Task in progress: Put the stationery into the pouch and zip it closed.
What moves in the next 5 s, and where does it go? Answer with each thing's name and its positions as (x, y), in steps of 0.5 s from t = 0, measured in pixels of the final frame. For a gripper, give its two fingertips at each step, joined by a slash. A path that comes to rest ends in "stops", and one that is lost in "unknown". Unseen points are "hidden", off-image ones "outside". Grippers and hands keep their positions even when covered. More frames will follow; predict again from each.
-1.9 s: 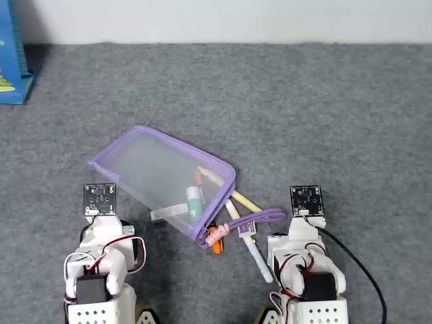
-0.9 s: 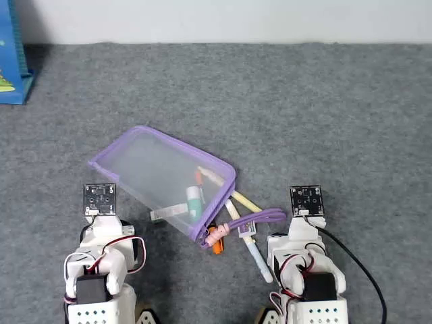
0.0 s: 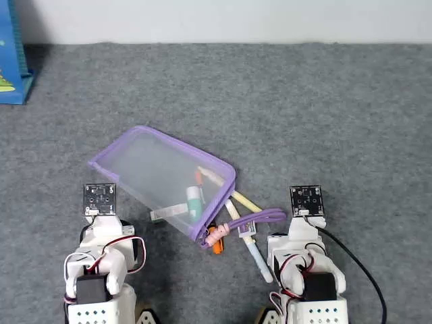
right gripper: (281, 240)/(288, 240) (279, 238)/(286, 238) (277, 237)/(284, 236) (275, 236)/(282, 234) (274, 233)/(280, 230) (257, 230)/(267, 221) (240, 229)/(256, 212) (225, 234)/(241, 212) (220, 238)/(230, 214) (219, 239)/(224, 219) (218, 238)/(221, 225)

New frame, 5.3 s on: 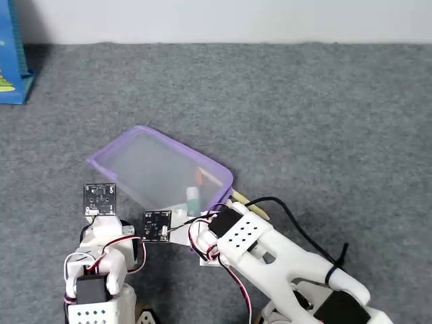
purple mesh zipper pouch: (162, 180) (162, 180) (162, 180) (161, 179) (158, 177) (157, 175) (156, 173) (155, 170) (156, 169) (159, 172) (159, 175)
left gripper: (116, 233)/(123, 233) (116, 233)/(123, 233) (116, 233)/(123, 233) (116, 233)/(123, 233) (117, 232)/(124, 232) (114, 226)/(125, 225) (101, 215)/(122, 213) (88, 205)/(119, 201) (121, 205)/(161, 213) (130, 205)/(161, 210) (138, 206)/(168, 213)
right gripper: (217, 238)/(219, 228) (216, 237)/(218, 229) (213, 237)/(215, 229) (207, 235)/(210, 228) (201, 232)/(204, 225) (198, 228)/(201, 221) (192, 223)/(196, 216) (187, 217)/(191, 211) (187, 214)/(192, 207) (188, 217)/(193, 210) (188, 219)/(193, 212)

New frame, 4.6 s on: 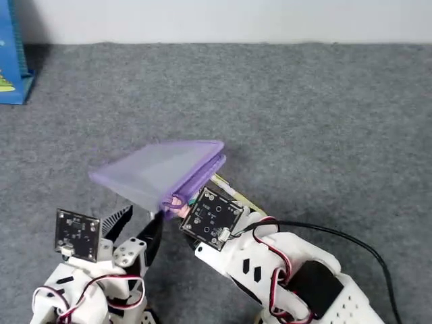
purple mesh zipper pouch: (160, 173) (159, 176) (165, 179) (171, 182) (168, 183) (160, 181) (163, 182) (165, 184) (157, 179) (149, 173) (142, 168)
left gripper: (132, 205)/(162, 211) (140, 207)/(169, 214) (133, 204)/(154, 210) (127, 202)/(138, 206) (117, 200)/(123, 203) (109, 199)/(116, 201) (113, 198)/(120, 200) (117, 197)/(124, 199) (108, 194)/(114, 194) (99, 191)/(106, 190) (95, 191)/(102, 190)
right gripper: (188, 219)/(193, 212) (188, 219)/(193, 212) (191, 222)/(195, 216) (193, 226)/(198, 219) (208, 216)/(213, 210) (231, 202)/(241, 190) (239, 211)/(262, 185) (248, 219)/(283, 180) (245, 212)/(278, 182) (240, 208)/(268, 189) (228, 218)/(244, 209)

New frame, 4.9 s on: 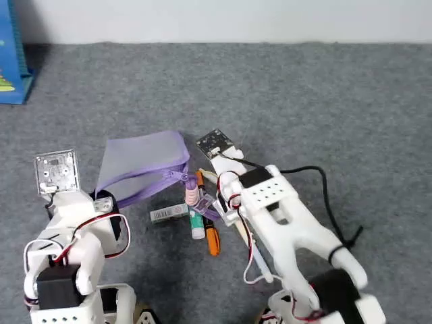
purple mesh zipper pouch: (142, 167) (140, 169) (137, 171) (134, 173) (133, 166) (132, 161) stops
cream and pale blue pen: (248, 240) (253, 238) (257, 235) (261, 233) (250, 219) (229, 205) (171, 188) (158, 177) (151, 175) hidden hidden
right gripper: (227, 219)/(244, 209) (232, 216)/(246, 208) (237, 214)/(248, 207) (242, 211)/(250, 206) (229, 199)/(240, 193) (210, 188)/(224, 179) (167, 178)/(184, 161) (149, 167)/(167, 151) (146, 162)/(165, 144) (187, 166)/(216, 145) (215, 189)/(245, 175)

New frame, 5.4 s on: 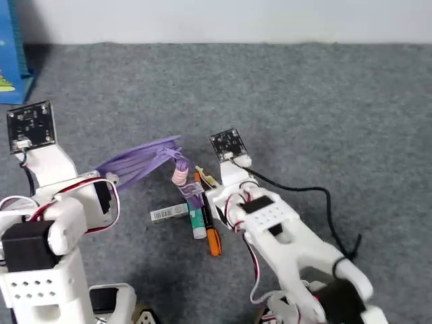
yellow pen: (229, 197) (228, 197) (236, 208) (240, 214) (247, 221) (250, 211) (219, 191) (167, 172) (133, 158) (129, 166) (127, 173)
right gripper: (212, 195)/(238, 184) (212, 192)/(229, 182) (219, 193)/(229, 187) (220, 193)/(228, 188) (223, 194)/(231, 189) (230, 188)/(239, 182) (203, 178)/(214, 169) (154, 167)/(167, 156) (121, 156)/(133, 144) (132, 156)/(154, 133) (182, 175)/(211, 155)

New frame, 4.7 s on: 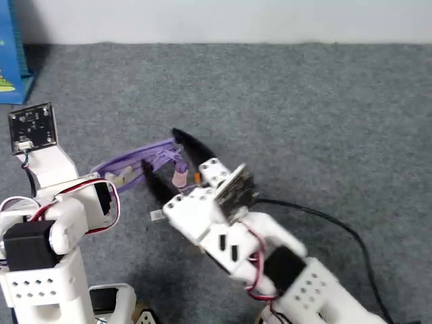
purple mesh zipper pouch: (135, 163) (135, 163) (126, 162) (124, 161) (124, 161) (124, 161) (124, 161) (132, 162) (138, 163) stops
cream and pale blue pen: (119, 176) (119, 176) (114, 175) (113, 174) (113, 174) (113, 174) (113, 174) (122, 176) (129, 178) stops
yellow pen: (128, 173) (127, 173) (120, 174) (119, 173) (119, 173) (119, 173) (119, 173) (123, 174) stops
green and white glue stick: hidden (196, 213) (196, 213) (196, 213) (196, 211) (225, 207) (235, 206) (231, 189) (199, 164) (164, 155) (146, 153)
orange and black marker: (207, 215) (207, 215) (207, 215) (207, 215) (207, 215) (232, 209) (228, 210) (227, 210) (227, 210) hidden (227, 210)
right gripper: (142, 160)/(173, 129) (209, 185)/(237, 172) (199, 201)/(225, 189) (188, 201)/(211, 190) (188, 200)/(208, 192) (214, 196)/(229, 190) (223, 195)/(238, 189) (216, 183)/(234, 172) (182, 162)/(203, 145) (147, 152)/(167, 134) (128, 147)/(145, 130)

